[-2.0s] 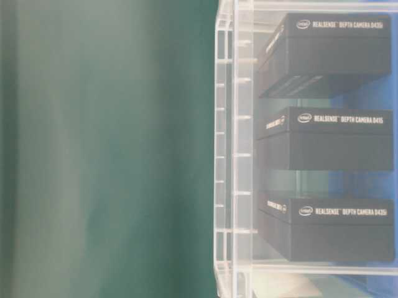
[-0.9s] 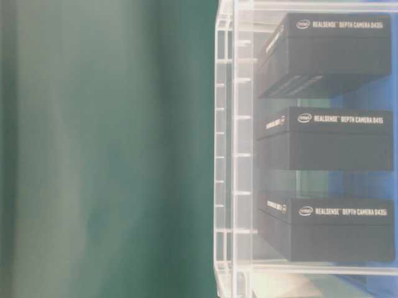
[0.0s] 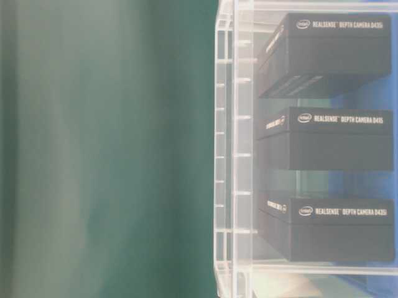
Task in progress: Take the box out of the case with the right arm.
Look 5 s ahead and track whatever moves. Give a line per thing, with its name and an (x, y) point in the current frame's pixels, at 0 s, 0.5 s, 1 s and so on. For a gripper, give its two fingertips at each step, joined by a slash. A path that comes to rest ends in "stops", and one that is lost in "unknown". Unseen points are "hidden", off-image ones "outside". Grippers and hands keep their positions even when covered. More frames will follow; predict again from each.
robot's right gripper: outside outside outside outside outside outside outside outside outside outside (156, 20)/outside

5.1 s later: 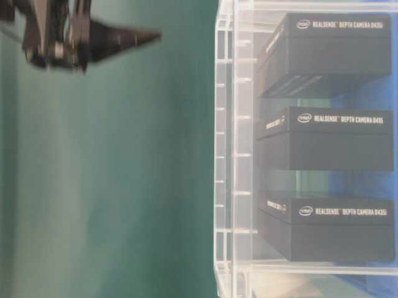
robot's right gripper: (156, 44)/outside (160, 159)/(170, 91) (156, 185)/(168, 116) (157, 183)/(168, 114) (157, 183)/(168, 114) (157, 183)/(169, 114) (166, 185)/(176, 116) (224, 182)/(231, 113) (279, 182)/(283, 112) (298, 185)/(303, 113) (303, 173)/(306, 121)

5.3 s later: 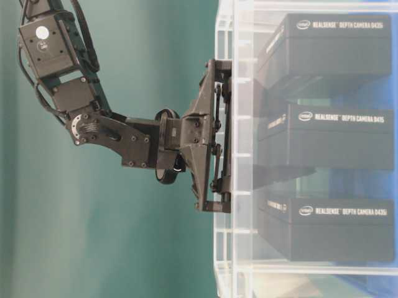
black RealSense D415 box: (327, 137) (314, 143) (208, 144) (156, 140) (152, 136) (153, 136) (153, 135) (151, 134) (134, 122) (121, 107) (116, 92)
robot's right gripper: (303, 173)/(307, 120) (285, 176)/(288, 123) (192, 177)/(195, 125) (139, 168)/(141, 115) (139, 167)/(141, 115) (139, 167)/(141, 114) (139, 167)/(141, 114) (138, 165)/(140, 111) (126, 176)/(129, 109) (106, 164)/(110, 70) (104, 161)/(108, 65)

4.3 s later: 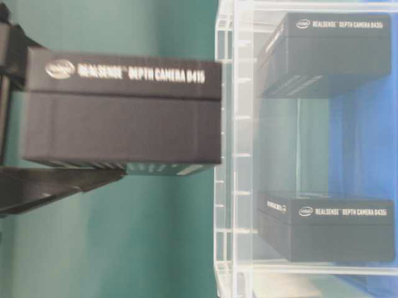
black RealSense D415 box: (123, 113) (118, 98) (114, 83) (204, 74) (349, 76) (393, 85) (395, 94) stops
robot's right gripper: (115, 170)/(118, 87) (105, 162)/(109, 66) (105, 154)/(107, 58) (157, 144)/(153, 50) (394, 144)/(394, 47) outside outside (285, 158)/(285, 29) (160, 165)/(164, 41) (160, 115)/outside outside

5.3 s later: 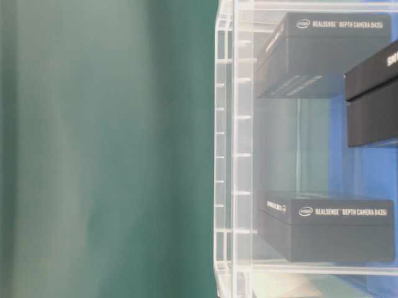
robot's right gripper: outside outside outside outside outside outside (171, 53)/outside (175, 201)/(186, 129) (177, 250)/(193, 176) (176, 253)/(192, 179) (175, 254)/(192, 180)

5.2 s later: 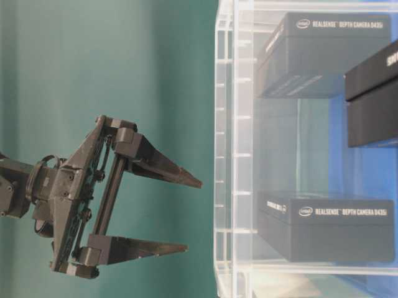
robot's right gripper: (175, 254)/(192, 180) (175, 256)/(193, 182) (174, 256)/(192, 183) (174, 256)/(192, 183) (174, 257)/(192, 183) (199, 259)/(213, 184) (247, 258)/(258, 182) (303, 261)/(311, 186) (305, 260)/(313, 188) (305, 252)/(312, 197) (301, 247)/(307, 193)

